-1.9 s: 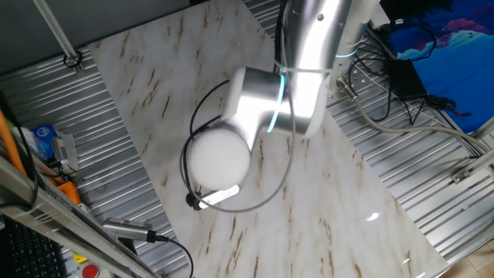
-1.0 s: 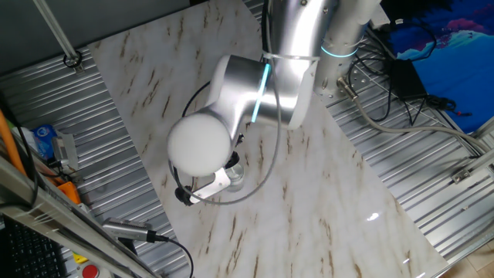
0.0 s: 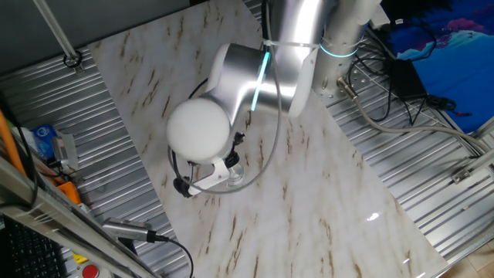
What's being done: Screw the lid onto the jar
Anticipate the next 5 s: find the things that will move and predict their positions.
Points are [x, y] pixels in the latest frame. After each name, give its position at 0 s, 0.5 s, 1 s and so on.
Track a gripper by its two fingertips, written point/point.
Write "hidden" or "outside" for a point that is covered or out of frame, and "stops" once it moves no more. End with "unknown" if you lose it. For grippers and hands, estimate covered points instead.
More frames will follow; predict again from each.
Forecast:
gripper: [234, 142]/[202, 158] [234, 142]/[202, 157] [234, 143]/[202, 157] [235, 143]/[201, 156] [235, 142]/[202, 155] [239, 126]/[206, 139] [237, 125]/[204, 136] [233, 131]/[206, 138] [232, 138]/[204, 143] [231, 144]/[208, 146] [228, 145]/[213, 147]

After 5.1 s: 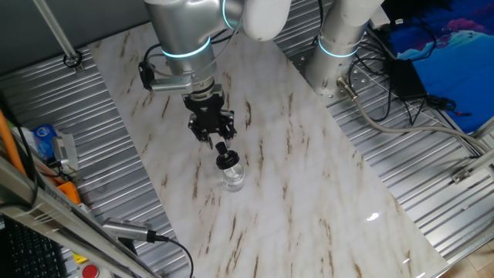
gripper: [227, 146]/[213, 147] [227, 146]/[213, 147] [227, 146]/[213, 147] [227, 146]/[213, 147] [226, 148]/[214, 149] [225, 148]/[217, 149] [225, 149]/[217, 150] [226, 149]/[217, 150] [227, 150]/[219, 151] stops

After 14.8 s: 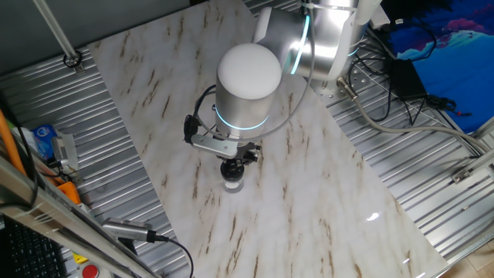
gripper: [237, 162]/[228, 160] [237, 163]/[228, 161] [238, 163]/[227, 161] [242, 164]/[222, 160] [245, 166]/[210, 161] [243, 171]/[208, 169] [247, 170]/[212, 167] [251, 169]/[216, 166] stops

